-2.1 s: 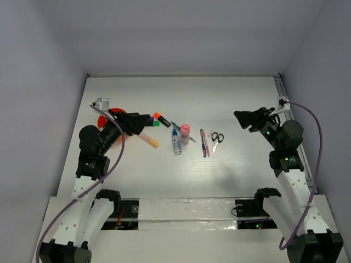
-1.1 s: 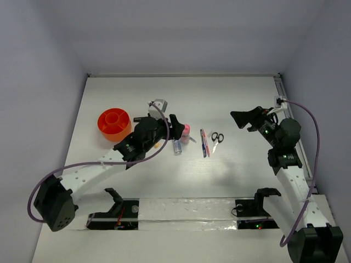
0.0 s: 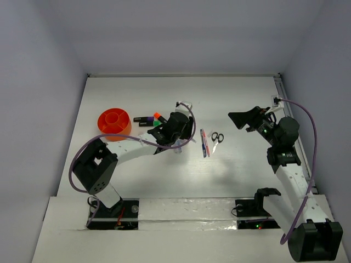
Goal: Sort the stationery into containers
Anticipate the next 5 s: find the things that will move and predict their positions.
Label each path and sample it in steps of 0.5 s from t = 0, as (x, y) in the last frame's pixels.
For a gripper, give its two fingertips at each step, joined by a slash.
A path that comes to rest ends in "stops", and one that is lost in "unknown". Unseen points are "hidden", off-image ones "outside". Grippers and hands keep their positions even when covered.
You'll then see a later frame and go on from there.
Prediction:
left gripper: (192, 125)/(180, 123) (184, 124)/(173, 121) (148, 98)/(138, 96) (117, 100)/(106, 101) (117, 108)/(107, 110) (127, 111)/(117, 111) (141, 111)/(130, 110) (158, 116)/(148, 112) (177, 122)/(168, 117) (186, 126)/(179, 120) (186, 127)/(180, 121)
right gripper: (228, 114)/(230, 113) (227, 115)/(230, 114) (230, 116)/(231, 114) (227, 117)/(229, 115) (227, 118)/(228, 116) (225, 119)/(227, 117) stops

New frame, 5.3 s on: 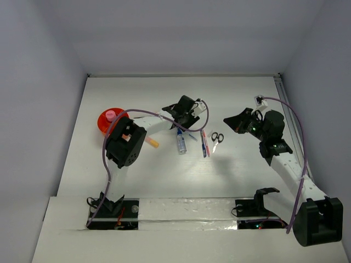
dark blue pen: hidden hidden hidden (187, 121) (190, 118) (191, 115) (192, 113) (192, 112) (189, 114) (184, 120) (181, 125)
left gripper: (186, 128)/(180, 122) (185, 128)/(180, 124) (184, 129)/(181, 125) (184, 126)/(181, 124) (184, 120)/(181, 118) (177, 118)/(169, 116) (169, 123)/(158, 117) (166, 125)/(154, 118) (166, 125)/(154, 118) (165, 126)/(153, 119) (168, 127)/(155, 119)
right gripper: (223, 121)/(225, 119) (223, 121)/(225, 119) (223, 121)/(225, 119) (221, 121)/(222, 119) (213, 121)/(214, 118) (197, 114)/(200, 113) (192, 113)/(195, 112) (190, 113)/(194, 112) (187, 115)/(191, 114) (182, 121)/(185, 120) (180, 128)/(184, 127)

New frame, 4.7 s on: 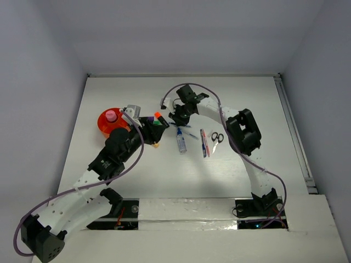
dark blue pen: (180, 125) (181, 126) (181, 127) hidden hidden hidden hidden hidden (180, 117) stops
left gripper: (165, 127)/(153, 119) (168, 124)/(155, 117) (172, 119)/(161, 114) (180, 121)/(171, 117) (185, 128)/(177, 122) (184, 130)/(178, 125) (183, 129)/(180, 126) (184, 124)/(180, 121) (183, 120)/(178, 116) (184, 121)/(177, 114) (182, 122)/(176, 116)
right gripper: (178, 126)/(182, 125) (180, 129)/(187, 128) (192, 124)/(201, 129) (213, 123)/(221, 136) (221, 129)/(229, 144) (219, 134)/(228, 147) stops

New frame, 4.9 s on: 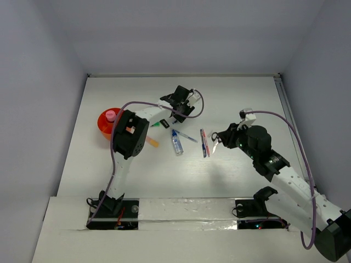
dark blue pen: (182, 117) (181, 117) (180, 117) (179, 117) (182, 121) (181, 121) (182, 123) stops
clear pen cap: (210, 133) (210, 133) (210, 133) (210, 133) (210, 133) hidden (207, 127) (209, 124) (210, 124) hidden (205, 123)
left gripper: (182, 122)/(175, 115) (181, 121)/(178, 118) (179, 120)/(177, 117) (179, 121)/(177, 119) (183, 123)/(180, 121) (182, 124)/(180, 122) stops
right gripper: (217, 134)/(226, 146) (220, 133)/(227, 146) (221, 131)/(228, 144) (216, 133)/(223, 143) (211, 135)/(217, 141) (208, 136)/(213, 140) (207, 127)/(212, 130) (209, 120)/(213, 123) (210, 123)/(214, 125) (208, 125)/(212, 126) (205, 123)/(209, 125)

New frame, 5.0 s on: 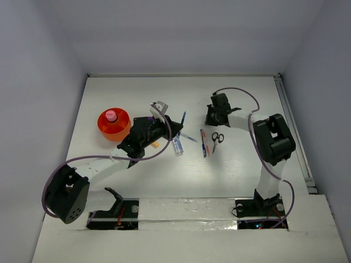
clear pen cap: (205, 123) hidden (208, 115) (209, 117) (210, 119) (211, 117) (206, 114) (190, 111) stops
right gripper: (205, 124)/(210, 125) (202, 117)/(208, 119) (201, 113)/(210, 112) (205, 118)/(211, 116) (208, 119)/(212, 118) (209, 116)/(212, 116) (203, 111)/(206, 112) (190, 109)/(191, 108) (190, 104)/(192, 102) stops

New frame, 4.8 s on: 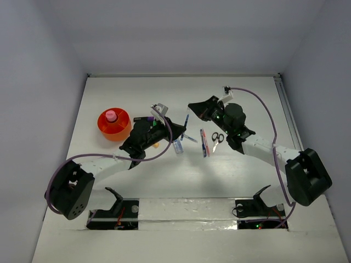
clear pen cap: (188, 109) (189, 108) (189, 107) (188, 109) (188, 109) (190, 108) (190, 108) (189, 109) (187, 111) (186, 114) (185, 116)
right gripper: (188, 106)/(189, 104) (188, 104)/(190, 102) (189, 103)/(191, 101) (187, 106)/(189, 104) (188, 107)/(190, 105) (189, 106)/(191, 104) (189, 106)/(191, 104) (188, 107)/(189, 106) (186, 110)/(187, 109) (185, 113)/(186, 111) (184, 115)/(185, 113)

